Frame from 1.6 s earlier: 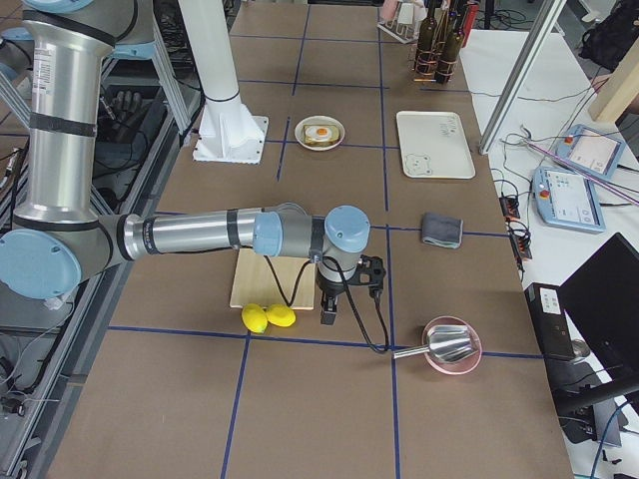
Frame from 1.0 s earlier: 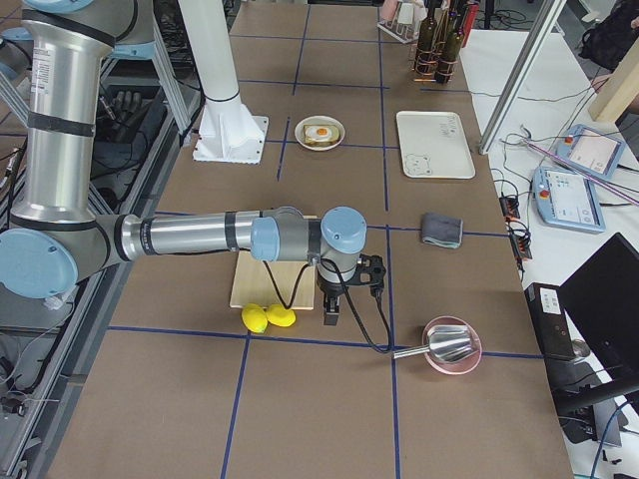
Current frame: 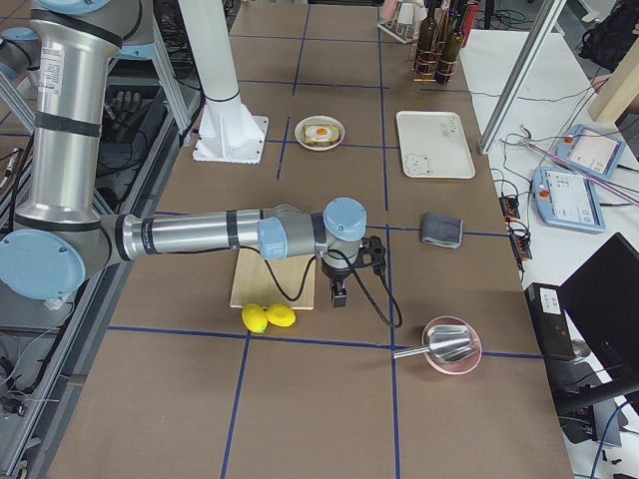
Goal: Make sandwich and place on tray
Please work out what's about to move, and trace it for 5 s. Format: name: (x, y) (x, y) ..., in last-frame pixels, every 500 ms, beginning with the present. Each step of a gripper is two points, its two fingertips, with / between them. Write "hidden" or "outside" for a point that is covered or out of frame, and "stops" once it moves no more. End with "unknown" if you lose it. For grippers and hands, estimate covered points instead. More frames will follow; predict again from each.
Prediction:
bread slice: hidden hidden (289, 236) (289, 236) (289, 236) (288, 235) (288, 234) (288, 233) (298, 203) (311, 168) (319, 140)
left gripper: (339, 306)/(338, 300) (321, 286)/(321, 279) (302, 265)/(303, 258) (293, 261)/(294, 251) (286, 261)/(288, 247) (281, 259)/(283, 244) (281, 256)/(283, 243) (281, 252)/(283, 243) (292, 220)/(294, 211) (305, 183)/(307, 175) (315, 153)/(316, 145)

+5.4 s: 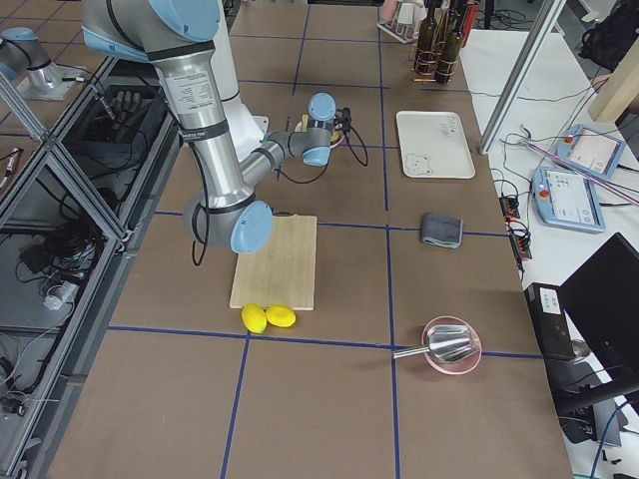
bread slice: (319, 128) (320, 128) (320, 128) (320, 128) (319, 128) (319, 128) (320, 128) (320, 127) (320, 126) (342, 117) (371, 117)
white plate with egg toast: (319, 133) (319, 133) (319, 133) (319, 133) (319, 133) (319, 133) (320, 133) (320, 132) (320, 132) (341, 123) (371, 123)
left gripper: (318, 139)/(319, 132) (320, 139)/(321, 132) (322, 140)/(323, 132) (323, 138)/(324, 129) (332, 169)/(333, 160) (341, 201)/(342, 193) (348, 226)/(348, 218) stops
right gripper: outside outside outside outside outside outside (323, 117)/(324, 113) (321, 117)/(322, 113) (319, 117)/(319, 113) (334, 109)/(334, 105) (358, 110)/(357, 106)

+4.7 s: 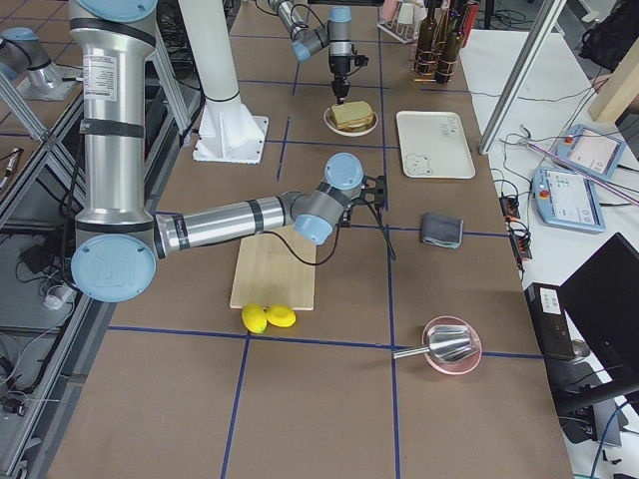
bread slice: (351, 113) (382, 120) (412, 126) (428, 131) (430, 133) stops
white plate with egg toast: (350, 119) (381, 125) (412, 132) (427, 136) (429, 138) stops
left gripper: (345, 228)/(345, 220) (345, 227)/(345, 219) (344, 226)/(344, 218) (343, 226)/(343, 218) (343, 226)/(343, 218) (344, 227)/(344, 219) (349, 250)/(349, 243) (353, 274)/(353, 266) (352, 296)/(352, 289) (347, 317)/(346, 311) (345, 322)/(343, 316)
right gripper: (340, 105)/(340, 101) (367, 113)/(365, 109) (393, 121)/(391, 118) (407, 126)/(403, 123) (410, 127)/(405, 125) (412, 127)/(407, 126) (395, 92)/(391, 90) (378, 57)/(375, 55) outside outside outside

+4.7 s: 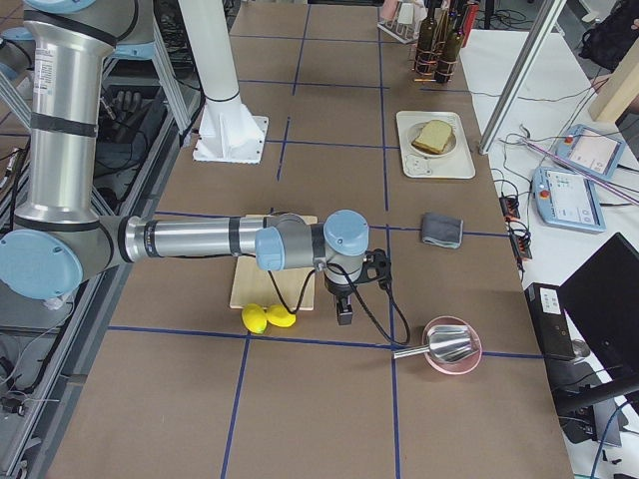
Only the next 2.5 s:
left gripper: (345, 324)/(343, 318) (344, 321)/(343, 315) (343, 318)/(342, 312) (342, 315)/(341, 309) stops

